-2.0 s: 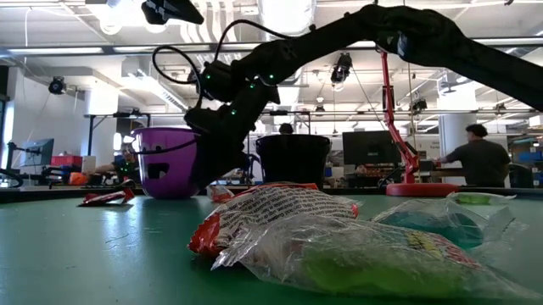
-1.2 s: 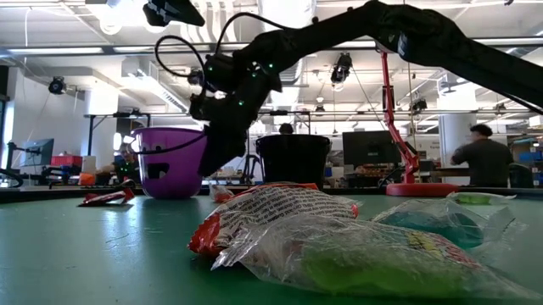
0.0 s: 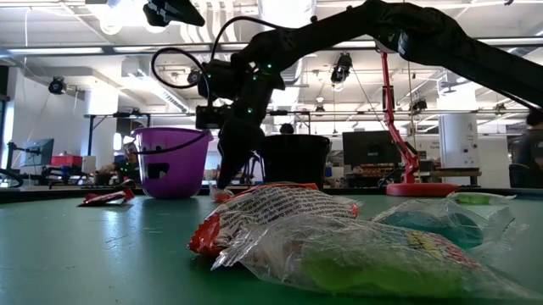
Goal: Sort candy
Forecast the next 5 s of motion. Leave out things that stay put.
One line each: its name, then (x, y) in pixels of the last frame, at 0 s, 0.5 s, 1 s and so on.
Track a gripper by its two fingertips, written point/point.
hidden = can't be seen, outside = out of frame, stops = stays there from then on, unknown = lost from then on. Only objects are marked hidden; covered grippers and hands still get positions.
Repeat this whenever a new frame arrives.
pink candy in clear wrapper: (221, 194) (221, 195) (217, 181) (210, 145) (202, 108) (190, 111) hidden hidden hidden hidden hidden
robot's left gripper: (203, 23)/(203, 23) (203, 23)/(203, 23) (203, 23)/(203, 23) (203, 22)/(203, 22) (203, 22)/(203, 22) (203, 22)/(203, 22) (202, 21)/(202, 21) (158, 42)/(158, 42) (138, 47)/(141, 39) (114, 91)/(119, 83) (93, 127)/(105, 121)
robot's right gripper: (223, 185)/(222, 185) (223, 194)/(223, 194) (220, 179)/(220, 179) (216, 142)/(216, 142) (203, 102)/(203, 102) (190, 103)/(190, 103) (187, 101)/(191, 104) (227, 73)/(230, 78) (291, 10)/(294, 14) (324, 12)/(328, 14) (334, 8)/(339, 9)

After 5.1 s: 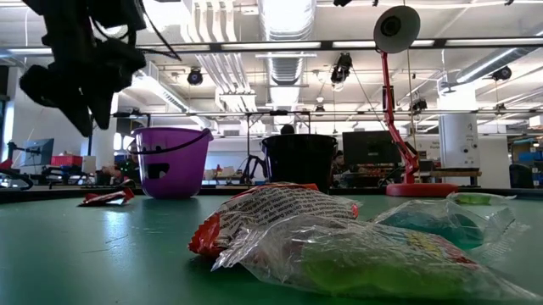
red wrapped candy bar: (107, 198) (107, 198) (107, 198) (107, 198) (109, 198) (116, 200) (123, 201) (129, 202) (129, 202) (137, 201) (137, 199)
robot's left gripper: (88, 134)/(102, 129) (96, 162)/(114, 157) (94, 184)/(112, 180) (92, 205)/(111, 204) (92, 208)/(93, 208) (101, 185)/(101, 185) (115, 148)/(115, 148) (124, 151)/(125, 151) (123, 175)/(138, 171) (117, 208)/(136, 210) (117, 212)/(118, 212)
robot's right gripper: (334, 7)/(339, 8) (334, 6)/(340, 8) (337, 7)/(343, 12) outside/(338, 2) outside outside outside outside outside outside outside

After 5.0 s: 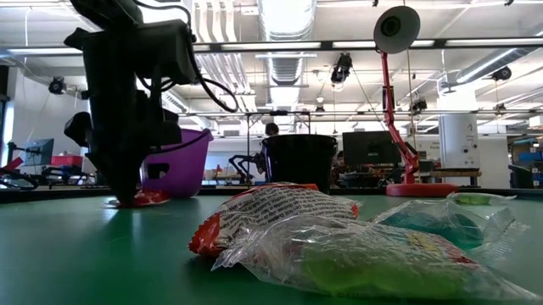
red wrapped candy bar: (137, 199) (139, 202) (139, 202) (139, 202) (143, 201) (151, 200) (158, 198) (156, 188) (197, 122) (255, 90) (272, 101)
robot's left gripper: (117, 212)/(118, 212) (118, 181)/(119, 181) (134, 130)/(134, 130) (149, 121)/(153, 114) (137, 180)/(143, 186) (145, 200)/(149, 204) (157, 218)/(159, 222) (151, 198)/(151, 198) (211, 120)/(211, 120) (261, 86)/(261, 86) (283, 85)/(283, 85)

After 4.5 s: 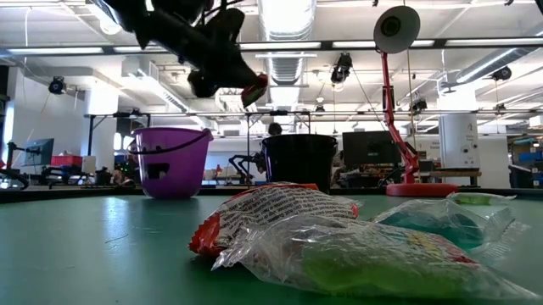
red wrapped candy bar: (255, 90) (272, 101) (290, 113) hidden hidden hidden hidden hidden hidden hidden hidden
robot's left gripper: (261, 86)/(261, 86) (283, 85)/(283, 85) (295, 109)/(295, 109) (287, 113)/(289, 108) (245, 90)/(245, 81) (195, 52)/(192, 40) (162, 38)/(158, 25) (159, 35)/(154, 22) stops
robot's right gripper: outside outside (313, 4)/(315, 8) (314, 6)/(316, 11) (335, 19)/(337, 24) (336, 39)/(340, 45) (301, 14)/(304, 26) (261, 31)/(265, 42) (265, 73)/(264, 85) (274, 154)/(270, 157) (310, 206)/(302, 205)

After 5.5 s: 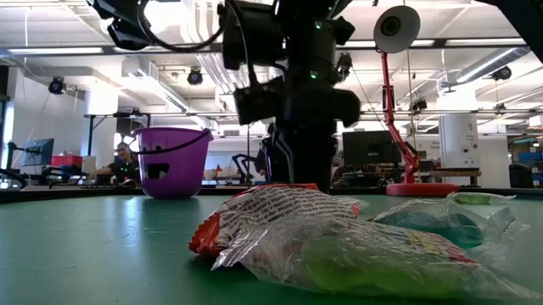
pink candy in clear wrapper: hidden hidden hidden (199, 52) (202, 53) (204, 55) (184, 78) (162, 108) hidden hidden hidden
robot's left gripper: (154, 41)/(150, 28) (153, 52)/(148, 42) (173, 55)/(170, 46) (193, 49)/(191, 40) (196, 53)/(195, 50) (198, 50)/(198, 50) (189, 68)/(189, 68) (156, 103)/(156, 103) (162, 118)/(162, 118) (145, 118)/(147, 118) (127, 80)/(127, 73)
robot's right gripper: (302, 199)/(302, 199) (219, 98)/(219, 98) (196, 47)/(197, 47) (197, 48)/(197, 48) (198, 49)/(198, 49) (199, 50)/(199, 50) (198, 52)/(205, 57) (199, 53)/(206, 58) (203, 58)/(210, 62) (206, 61)/(212, 65) (235, 58)/(241, 62)

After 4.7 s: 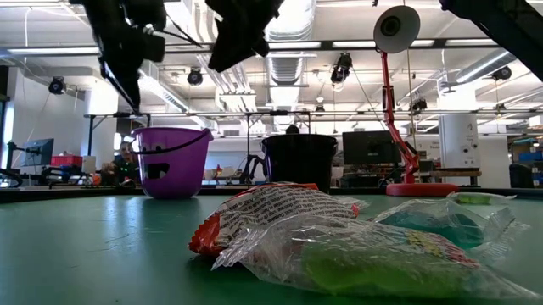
orange candy packet: hidden hidden hidden hidden hidden hidden hidden (309, 197) (311, 195) (271, 132) (326, 54)
robot's left gripper: (136, 107)/(137, 103) (119, 65)/(118, 57) (110, 54)/(104, 44) (114, 53)/(108, 43) (114, 54)/(110, 44) (124, 57)/(123, 47) (130, 61)/(130, 51) (135, 58)/(135, 48) stops
robot's right gripper: (213, 67)/(218, 70) (257, 41)/(263, 48) (299, 12)/(304, 25) (314, 40)/(313, 52) (318, 80)/(306, 95) (298, 129)/(276, 135) (321, 128)/(286, 140) (344, 207)/(307, 208) (323, 210)/(317, 209) (284, 145)/(284, 145) (326, 51)/(326, 52)

